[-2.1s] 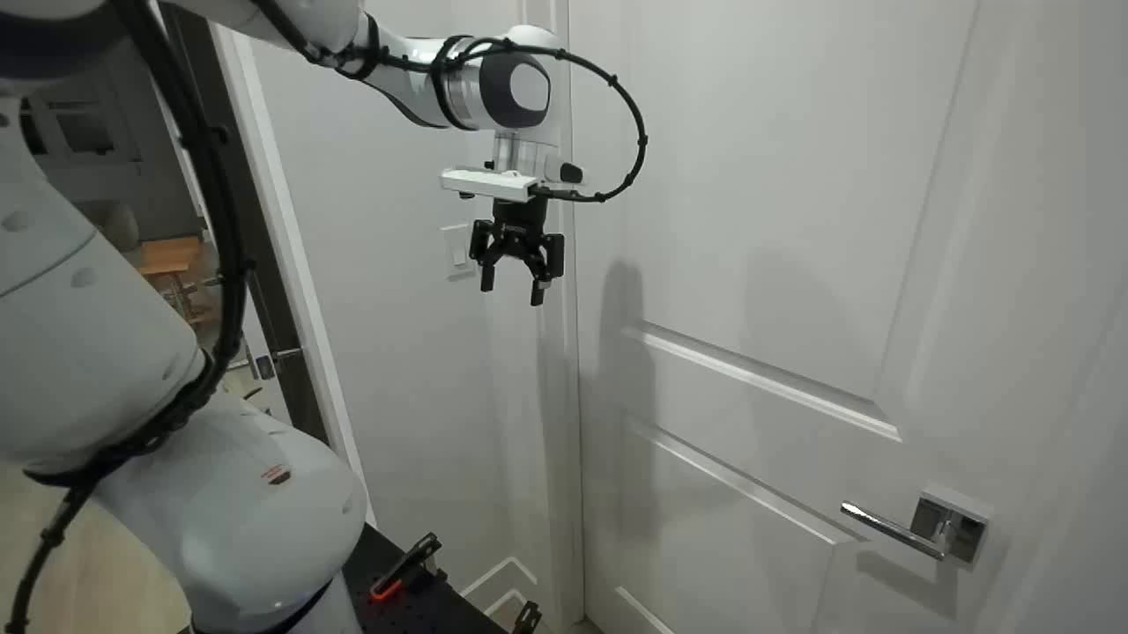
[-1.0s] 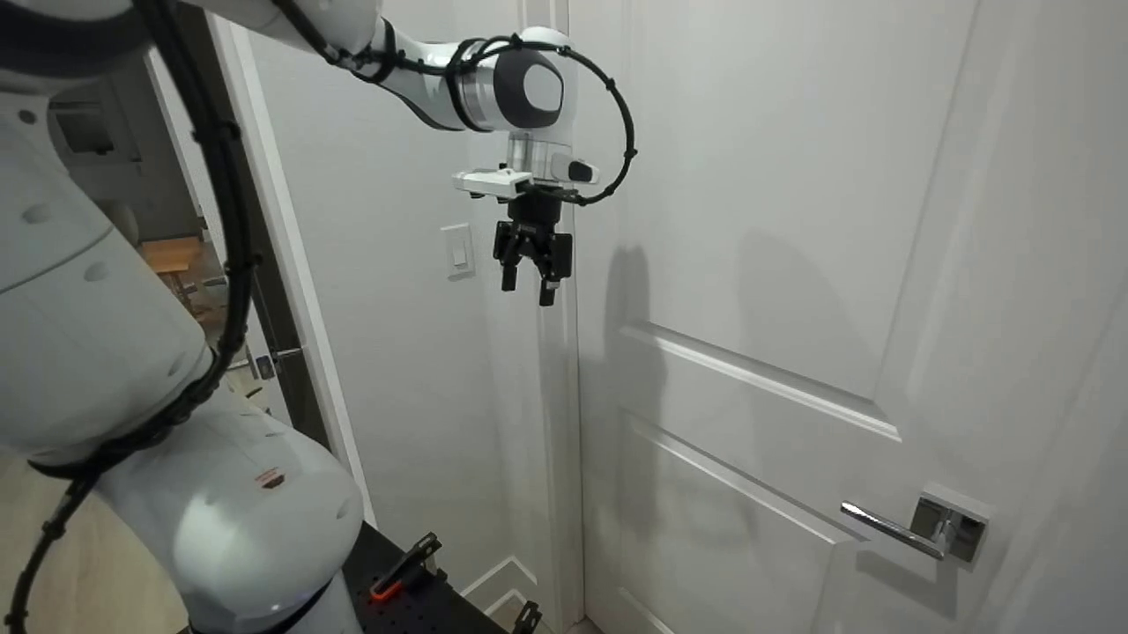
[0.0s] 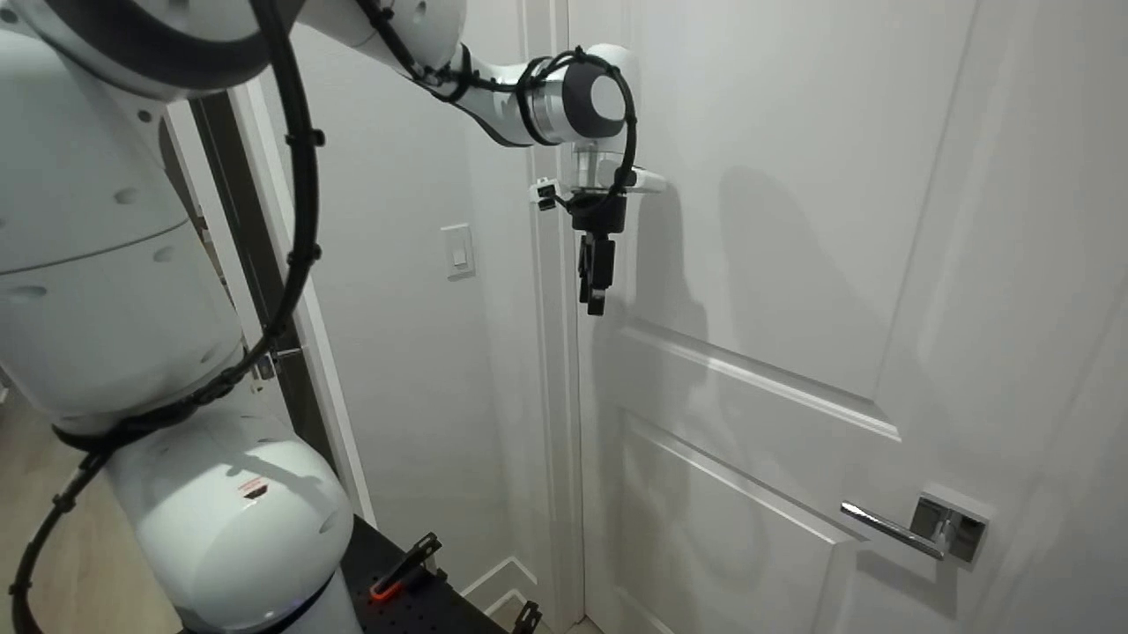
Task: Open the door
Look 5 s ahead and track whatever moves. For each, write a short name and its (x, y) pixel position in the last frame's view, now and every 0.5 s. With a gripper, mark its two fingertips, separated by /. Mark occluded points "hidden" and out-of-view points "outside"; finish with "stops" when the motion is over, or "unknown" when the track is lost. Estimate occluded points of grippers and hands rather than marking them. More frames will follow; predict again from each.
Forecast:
gripper: (597, 315)/(587, 303) (636, 330)/(633, 318) (680, 350)/(684, 336) (724, 376)/(737, 360) (774, 400)/(793, 383) (820, 433)/(840, 410) (840, 476)/(865, 444) (835, 522)/(865, 483) (842, 534)/(872, 490) (835, 561)/(865, 518) (852, 572)/(875, 538)

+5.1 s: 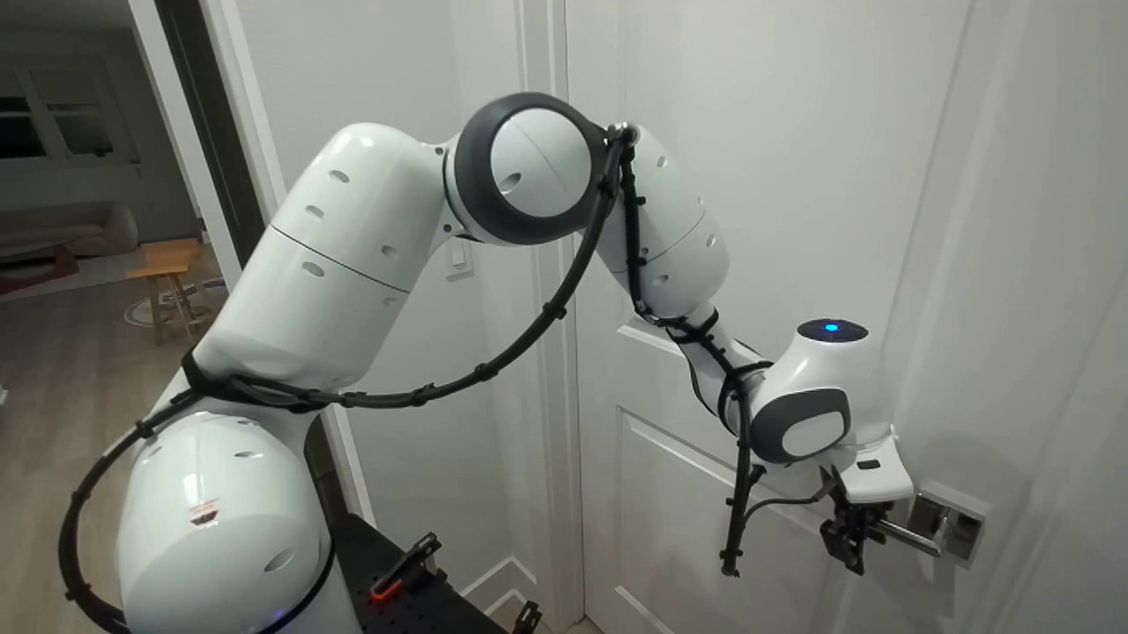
gripper: (857, 570)/(877, 540) (883, 569)/(887, 563) (887, 578)/(887, 576) (904, 593)/(904, 591) (920, 598)/(920, 596) (928, 598)/(927, 596) (929, 597)/(929, 594) (932, 592)/(932, 589) (933, 581)/(933, 579) (931, 566)/(931, 564) (939, 552)/(939, 550)

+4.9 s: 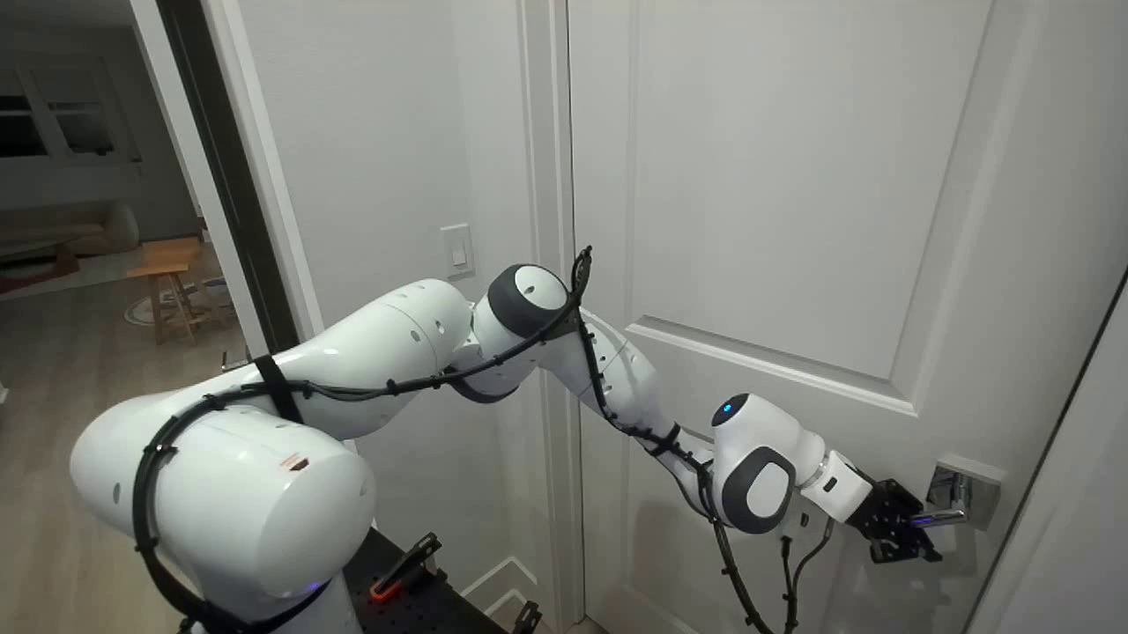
white panelled door with lever handle: (818, 315) (821, 310) (823, 305) (824, 303) (825, 299) stops
gripper: (937, 554)/(937, 552) (940, 540)/(940, 538) (938, 515)/(938, 512) (942, 517)/(937, 484) (939, 514)/(933, 464) (932, 485)/(929, 438) (936, 453)/(935, 407) (935, 427)/(940, 383) (907, 377)/(917, 340) (870, 340)/(893, 320) (867, 331)/(894, 317)

